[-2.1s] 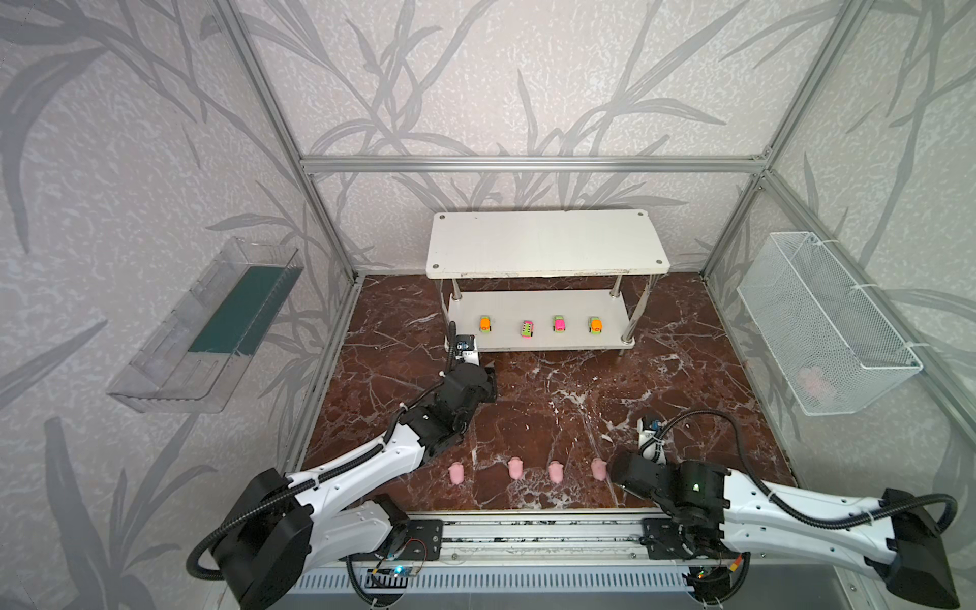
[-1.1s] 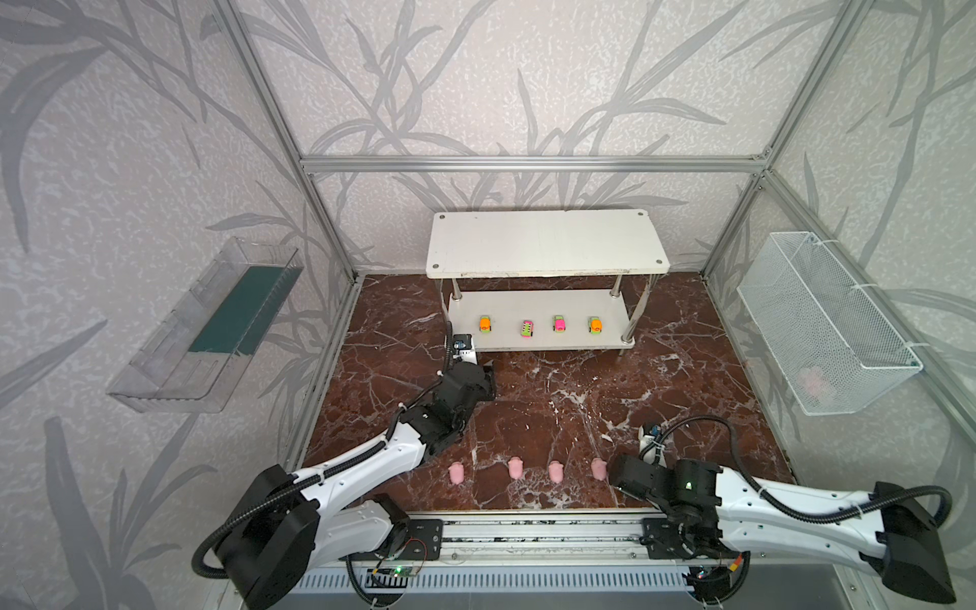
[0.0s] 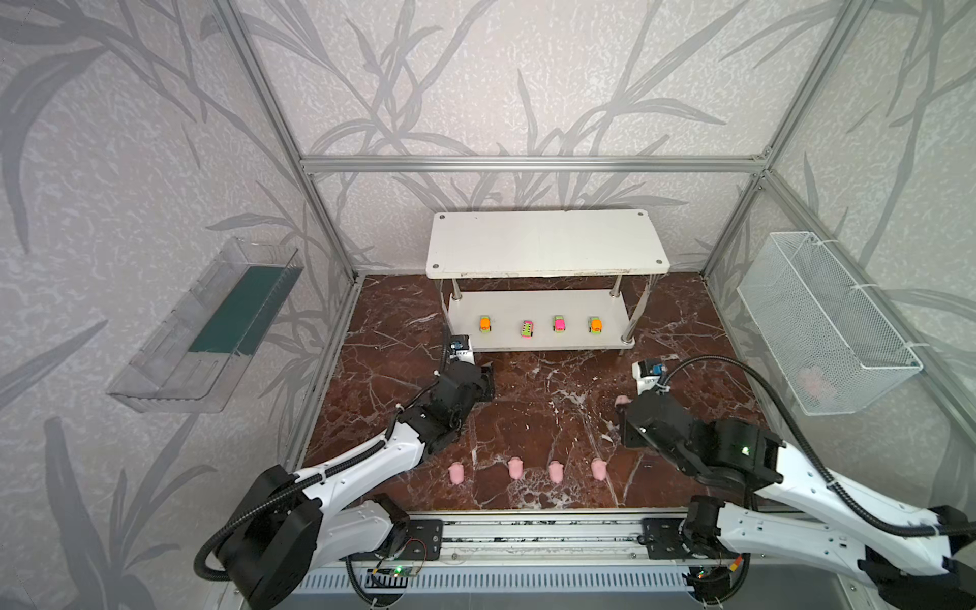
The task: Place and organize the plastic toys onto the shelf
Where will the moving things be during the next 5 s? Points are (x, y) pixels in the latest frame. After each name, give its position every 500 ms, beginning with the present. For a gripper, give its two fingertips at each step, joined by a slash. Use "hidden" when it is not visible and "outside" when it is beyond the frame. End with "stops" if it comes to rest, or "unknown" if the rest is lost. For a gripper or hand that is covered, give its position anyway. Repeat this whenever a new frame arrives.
pink toy pig: (624, 404) (631, 303) (631, 256) hidden hidden hidden (630, 247) stops
robot's left gripper: (473, 365)/(492, 365) (473, 376)/(492, 376) stops
robot's right gripper: (617, 408)/(629, 407) (623, 301)/(635, 300) (623, 251)/(635, 251) (624, 249)/(635, 248) (624, 248)/(636, 247) (619, 247)/(638, 247) (641, 245)/(665, 244) (640, 322)/(664, 317) (603, 417)/(625, 405) (589, 466)/(611, 454) (591, 471)/(612, 464)

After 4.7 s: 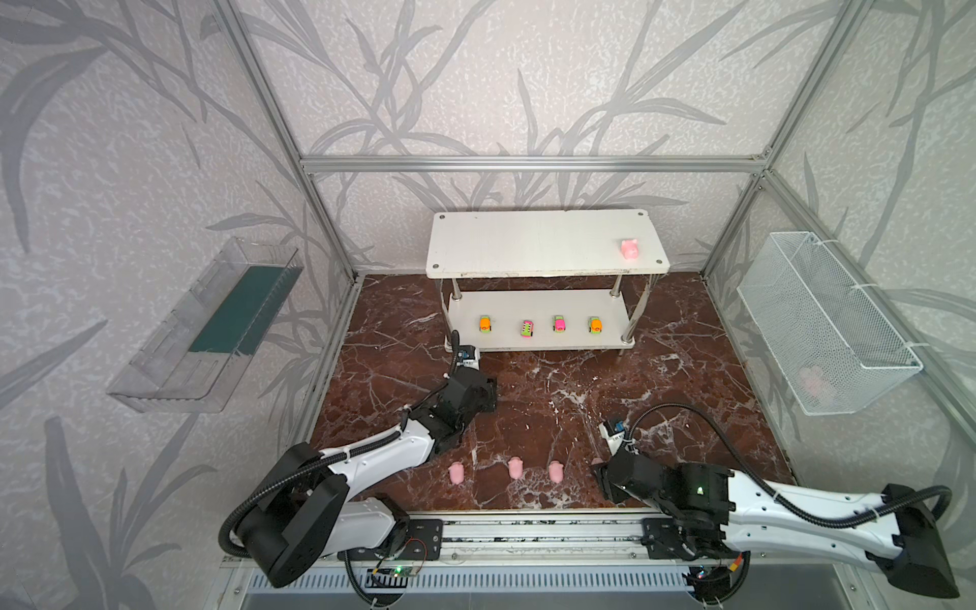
pink toy pig: hidden hidden (599, 470) (599, 470) hidden hidden hidden hidden (595, 268) hidden hidden
robot's right gripper: (590, 470)/(613, 460) (590, 471)/(611, 464) (591, 473)/(611, 467) (592, 475)/(609, 469) (590, 470)/(605, 466) (593, 468)/(605, 465) (592, 382)/(606, 378) (584, 292)/(598, 288) (587, 262)/(599, 259) (578, 251)/(590, 248) (583, 252)/(595, 249)

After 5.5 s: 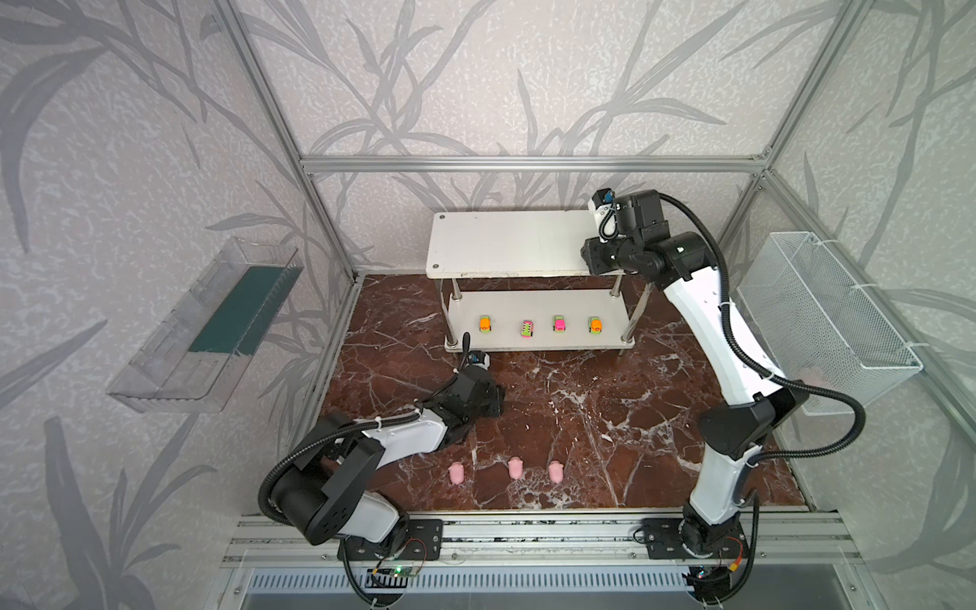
robot's right gripper: (582, 252)/(596, 248) (580, 251)/(599, 246) (583, 228)/(607, 222) (611, 276)/(636, 266) (574, 418)/(593, 399) (557, 461)/(577, 447) (548, 477)/(567, 465) (545, 481)/(562, 471) (548, 478)/(561, 470) (546, 463)/(556, 456) (553, 437)/(564, 430)

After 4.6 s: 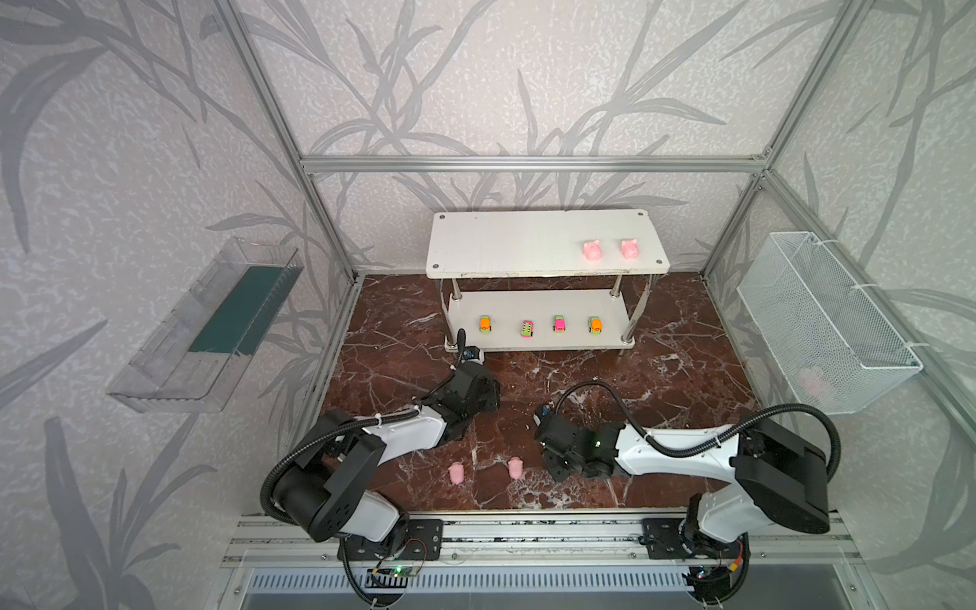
pink toy pig: hidden hidden hidden hidden (564, 430) (565, 429) (566, 427) (563, 415) (556, 360) (547, 281) (550, 251)
robot's right gripper: (548, 459)/(558, 452) (551, 435)/(563, 428) (548, 429)/(563, 422) (554, 432)/(570, 425) (560, 437)/(579, 428) (563, 437)/(582, 426) (561, 435)/(576, 426) (563, 430)/(570, 425) (556, 367)/(563, 364) (544, 283)/(553, 280) (549, 255)/(558, 254)

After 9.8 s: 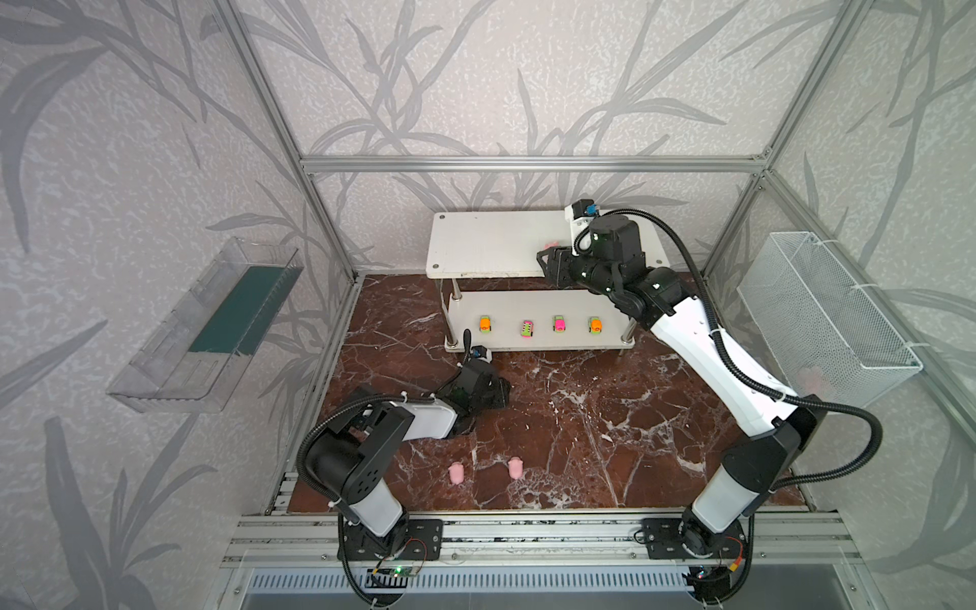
robot's left gripper: (494, 388)/(510, 386) (494, 388)/(510, 386) (494, 388)/(510, 386) (489, 389)/(507, 388) (468, 401)/(492, 400) (444, 453)/(471, 452) (444, 472)/(471, 470) (448, 477)/(467, 475) (450, 471)/(462, 470) (455, 429)/(467, 427) (478, 311)/(493, 311)
robot's right gripper: (538, 255)/(559, 253) (534, 256)/(555, 255) (535, 256)/(556, 255) (573, 259)/(596, 255) (587, 342)/(607, 331) (570, 396)/(587, 384) (554, 394)/(571, 384) (553, 394)/(569, 385) (553, 392)/(569, 384) (554, 392)/(569, 385) (556, 400)/(571, 393)

